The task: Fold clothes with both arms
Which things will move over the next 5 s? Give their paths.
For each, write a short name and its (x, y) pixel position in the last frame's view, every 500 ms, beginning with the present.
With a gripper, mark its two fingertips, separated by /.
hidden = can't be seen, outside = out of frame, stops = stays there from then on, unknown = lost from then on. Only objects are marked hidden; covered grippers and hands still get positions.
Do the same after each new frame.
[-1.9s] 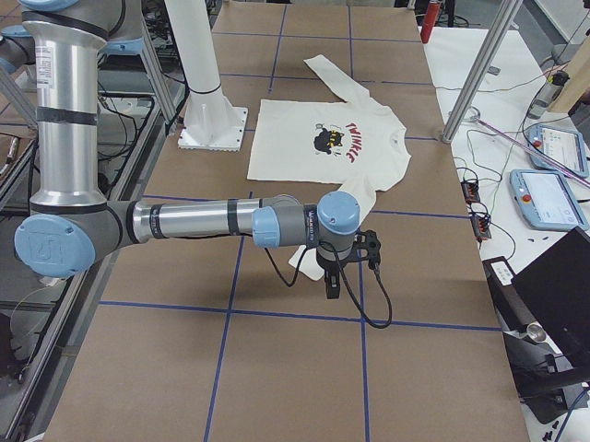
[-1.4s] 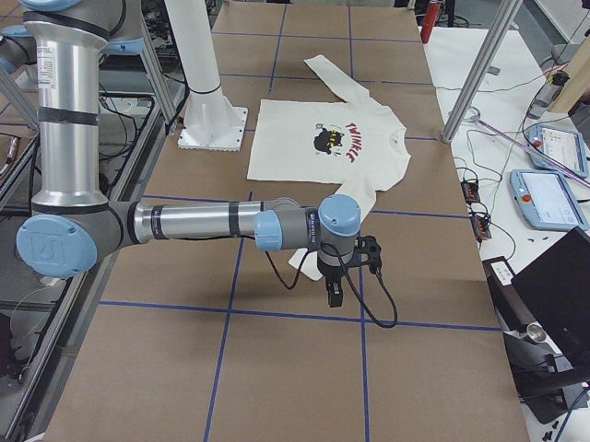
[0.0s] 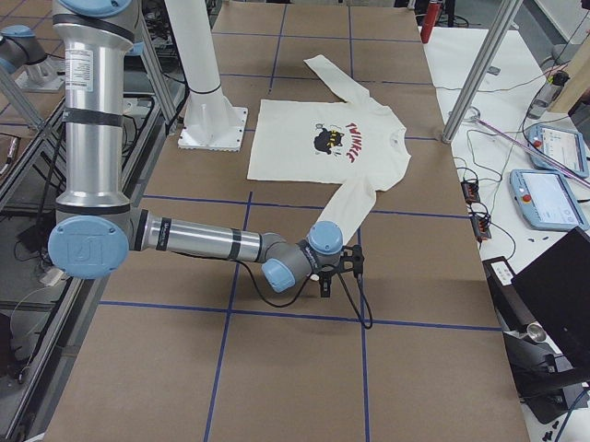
white long-sleeved cat shirt: (333, 151) (333, 151) (333, 151) (333, 148) (332, 144) (332, 139) stops
robot's left gripper: outside/(340, 4) outside/(340, 5) outside/(339, 5) outside/(339, 5) outside/(340, 4) outside/(340, 4) outside/(340, 4) (342, 3)/(338, 8) (336, 23)/(335, 27) (321, 47)/(322, 53) (320, 52)/(320, 57)
robot's right gripper: (325, 266)/(325, 290) (318, 264)/(317, 286) (313, 276)/(313, 281) (319, 260)/(319, 260) (343, 190)/(343, 190) (362, 112)/(362, 112) (366, 84)/(366, 84) (355, 75)/(353, 81) (354, 65)/(347, 84) (361, 92)/(351, 111) (360, 104)/(350, 125)

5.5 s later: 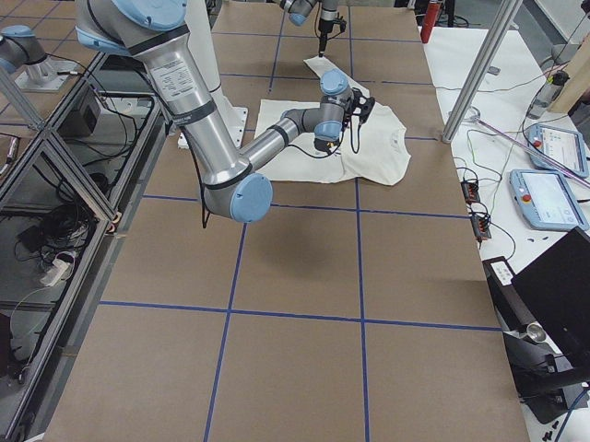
robot's left gripper: (320, 54)/(320, 58) (320, 56)/(320, 58) (320, 57)/(320, 57) (333, 73)/(333, 73) (359, 111)/(359, 111) (360, 143)/(360, 143) (352, 139)/(356, 140) (326, 96)/(332, 95) (313, 79)/(318, 78) stops
robot's right gripper: (358, 106)/(348, 127) (354, 111)/(344, 131) (356, 112)/(346, 133) (364, 141)/(354, 165) (361, 163)/(353, 187) (358, 171)/(350, 196) (357, 167)/(349, 191) (326, 152)/(316, 174) (279, 154)/(270, 172) (256, 162)/(246, 176) (252, 172)/(244, 184)

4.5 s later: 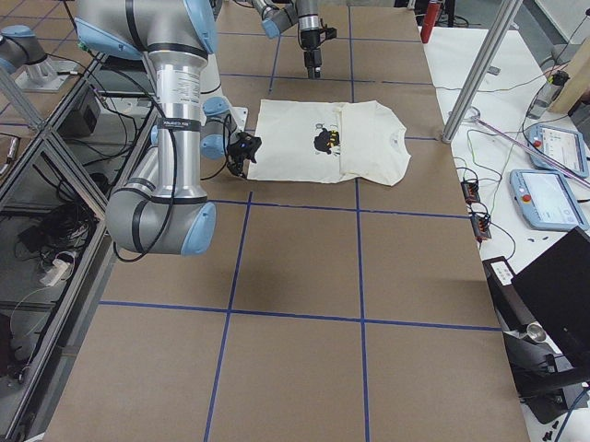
robot's left gripper: (312, 79)/(318, 78) (311, 79)/(318, 79) (311, 80)/(317, 80) (285, 89)/(292, 93) (260, 91)/(265, 98) (260, 95)/(264, 100) (261, 97)/(264, 101) (261, 98)/(263, 102) (262, 101)/(262, 101) (260, 92)/(260, 92) (256, 81)/(256, 81)
robot's right gripper: (255, 163)/(245, 177) (252, 172)/(244, 184) (249, 178)/(248, 178) (249, 172)/(249, 172) (249, 171)/(249, 171) (249, 171)/(249, 171) (250, 171)/(250, 171) (250, 171)/(250, 171) (250, 171)/(250, 171) (248, 161)/(248, 161) (245, 147)/(245, 148)

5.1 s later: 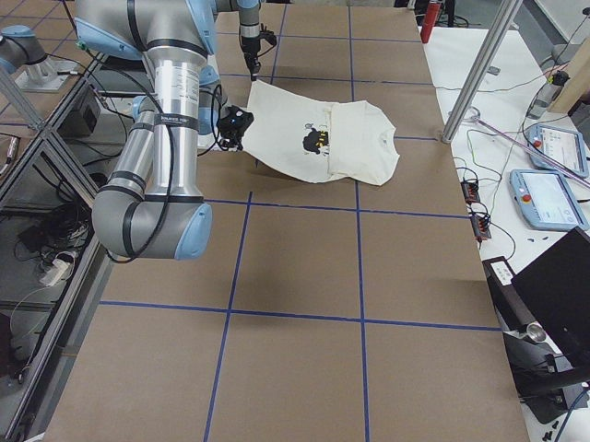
white long-sleeved cat shirt: (319, 137) (333, 139) (347, 141) (352, 141) stops
robot's left gripper: (260, 81)/(260, 81) (304, 84)/(304, 84) (343, 86)/(344, 86) (361, 88)/(361, 88) (368, 98)/(368, 98) (370, 99)/(370, 100) (367, 96)/(370, 98) (357, 88)/(360, 90) stops
robot's right gripper: (250, 146)/(250, 146) (301, 145)/(301, 145) (352, 152)/(352, 152) (373, 164)/(373, 164) (377, 180)/(377, 180) (379, 183)/(379, 183) (374, 167)/(372, 175) (334, 160)/(326, 171) (323, 171)/(314, 181) (324, 175)/(317, 181) (328, 173)/(327, 173)

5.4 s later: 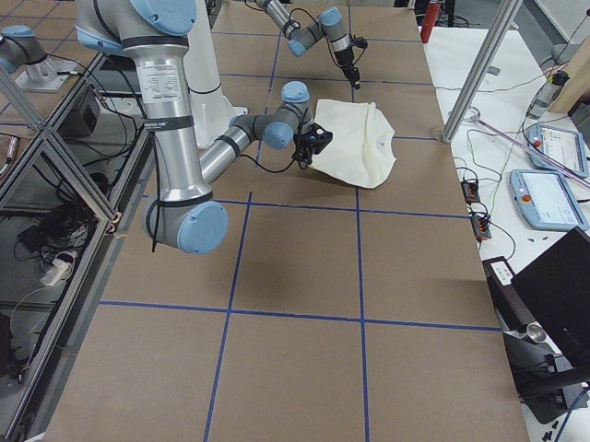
white long-sleeved cat shirt: (352, 143) (318, 151) (284, 159) (269, 163) (270, 162) (271, 161) (287, 154) (317, 142) (324, 143) stops
robot's left gripper: (355, 87)/(358, 89) (351, 88)/(355, 89) (335, 93)/(339, 93) (303, 110)/(308, 112) (291, 116)/(296, 119) (293, 118)/(295, 119) (315, 104)/(315, 104) (361, 102)/(361, 102) (368, 104)/(372, 104) (358, 102)/(363, 102) (358, 102)/(363, 102)
robot's right gripper: (307, 162)/(306, 163) (233, 146)/(233, 146) (209, 141)/(205, 147) (249, 150)/(235, 164) (269, 153)/(255, 168) (275, 152)/(262, 167) (285, 147)/(272, 162) (294, 142)/(282, 158) (298, 140)/(285, 155) (292, 141)/(278, 154) (284, 145)/(269, 158)

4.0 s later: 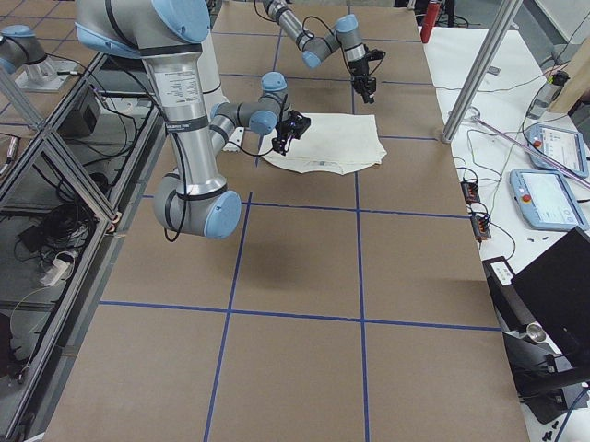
robot's left gripper: (369, 104)/(372, 104) (358, 102)/(363, 102) (358, 102)/(363, 102) (358, 102)/(363, 102) (358, 102)/(363, 102) (356, 102)/(361, 102) (314, 106)/(320, 107) (277, 114)/(283, 116) (265, 114)/(272, 117) (259, 115)/(265, 119) (262, 117)/(262, 117)
robot's right gripper: (298, 140)/(285, 155) (292, 141)/(278, 154) (284, 145)/(269, 158) (278, 150)/(265, 160) (273, 155)/(268, 159) (271, 154)/(270, 154) stops

